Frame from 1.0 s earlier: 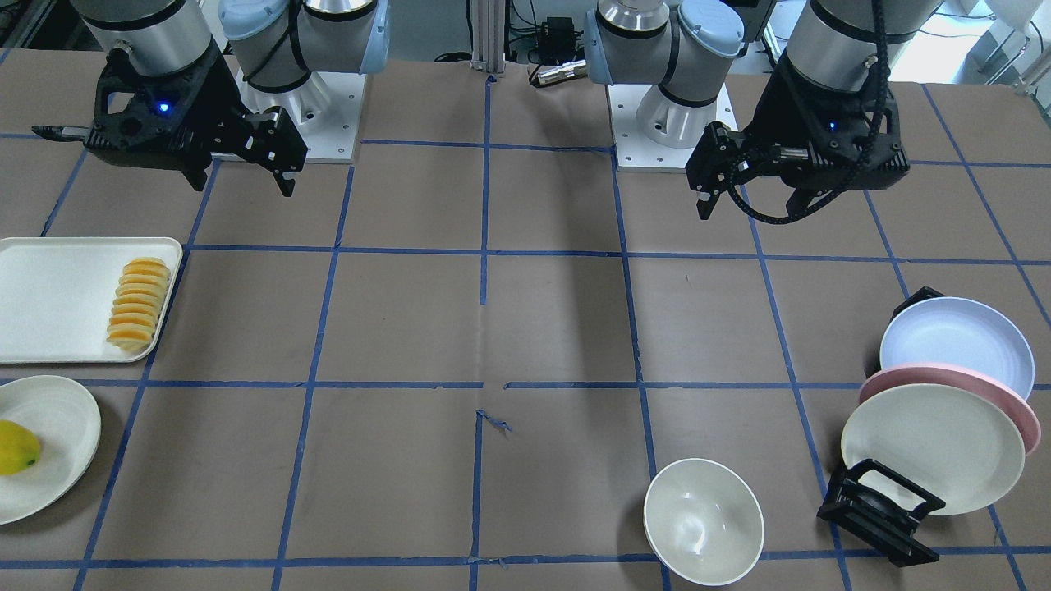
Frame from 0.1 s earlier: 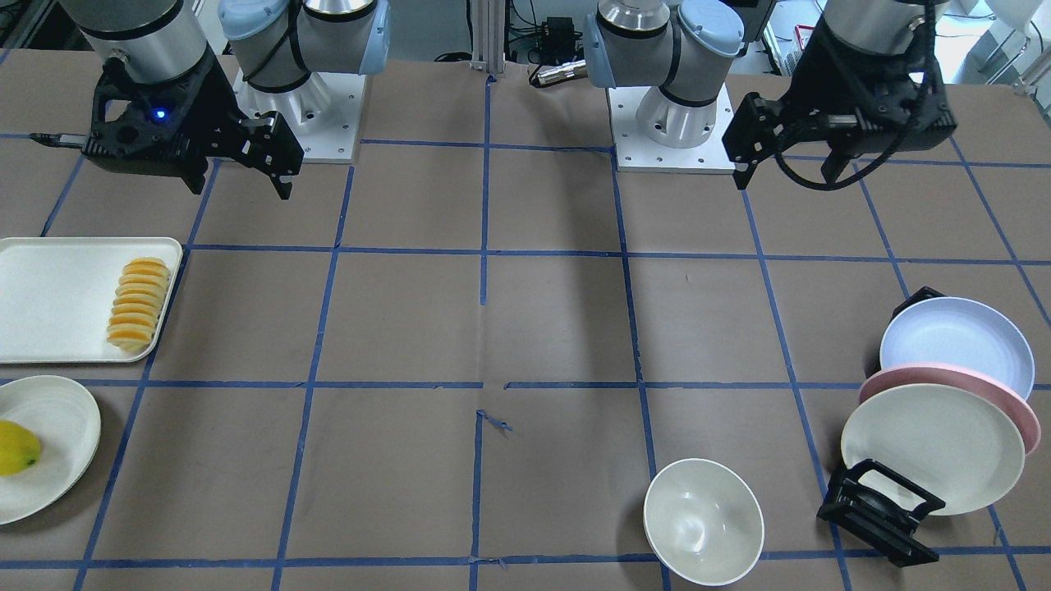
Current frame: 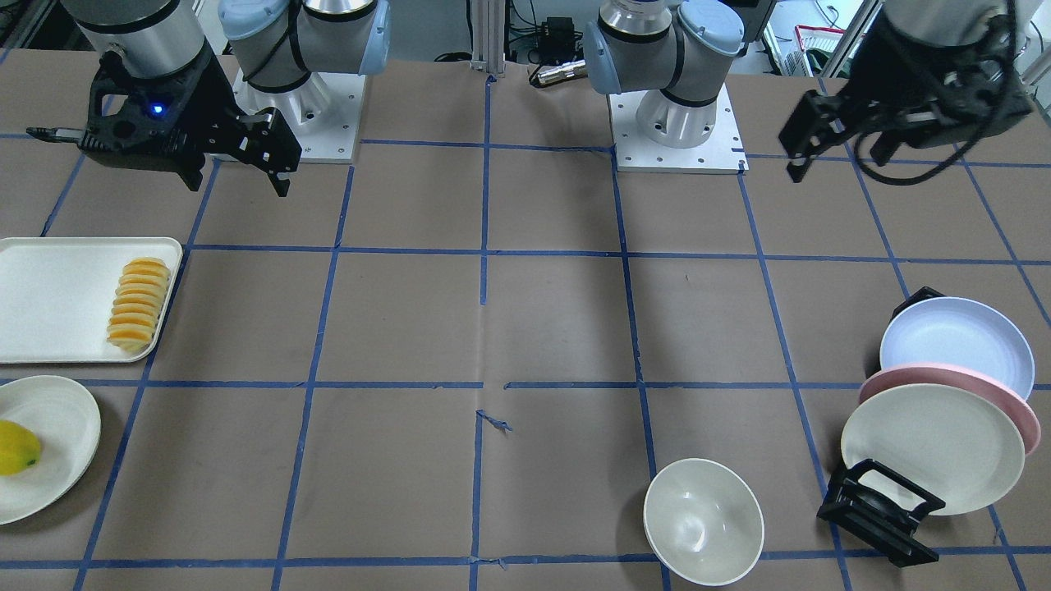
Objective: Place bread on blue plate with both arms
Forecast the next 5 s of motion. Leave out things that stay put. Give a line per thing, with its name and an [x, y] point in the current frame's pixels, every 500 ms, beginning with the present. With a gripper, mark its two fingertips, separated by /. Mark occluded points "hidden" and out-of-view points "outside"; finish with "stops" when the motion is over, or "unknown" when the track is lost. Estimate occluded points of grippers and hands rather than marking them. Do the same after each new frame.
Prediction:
sliced yellow bread loaf: [140, 302] [140, 302] [140, 302] [140, 302] [140, 302] [140, 302] [127, 300] [109, 298] [92, 296] [112, 297] [167, 301]
blue plate: [957, 353] [957, 353] [957, 353] [957, 353] [957, 353] [957, 353] [950, 322] [940, 279] [930, 236] [769, 273] [641, 301]
robot's left gripper: [867, 166]/[791, 179] [1010, 186]/[963, 219] [1049, 267]/[1010, 299] [1024, 302]/[988, 331] [1010, 316]/[984, 337] [997, 326]/[992, 330] [1006, 327]/[1006, 327] [1032, 281]/[1032, 281] [991, 202]/[991, 202] [825, 234]/[825, 234] [637, 310]/[637, 310]
robot's right gripper: [283, 192]/[203, 186] [266, 200]/[188, 192] [157, 235]/[81, 228] [120, 264]/[50, 266] [133, 285]/[71, 288] [152, 298]/[95, 298] [157, 301]/[104, 300] [138, 302]/[122, 302] [97, 296]/[87, 296] [113, 298]/[106, 297] [178, 299]/[172, 298]

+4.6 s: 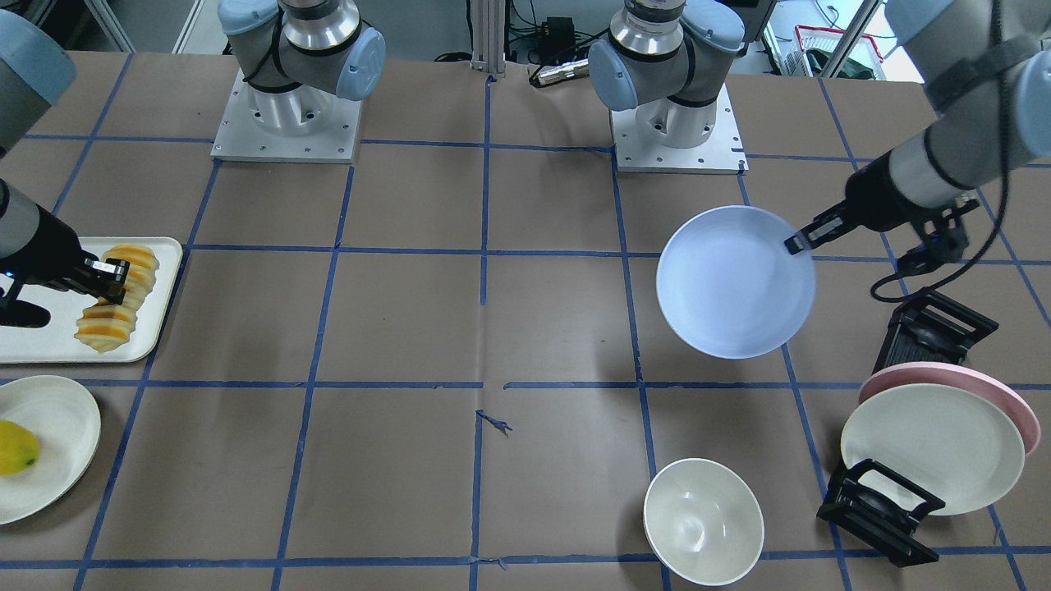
sliced yellow bread loaf: [117, 297] [179, 302] [242, 306] [318, 318] [398, 333] [459, 342] [469, 337] stops
blue plate: [736, 281] [619, 306] [501, 331] [476, 337] stops
robot's left gripper: [788, 249]/[788, 249] [605, 315]/[605, 315] [531, 312]/[531, 312] [536, 310]/[534, 311] [616, 306]/[567, 315] [703, 264]/[633, 265] [763, 212]/[685, 206] [763, 208]/[682, 202] [773, 207]/[692, 202] stops
robot's right gripper: [122, 297]/[115, 296] [190, 299]/[184, 299] [246, 303]/[240, 302] [310, 313]/[304, 313] [396, 337]/[390, 336] [471, 334]/[465, 333] [485, 329]/[480, 328] [486, 329]/[473, 327] [508, 330]/[454, 322] [475, 328]/[412, 315] [345, 287]/[274, 271]

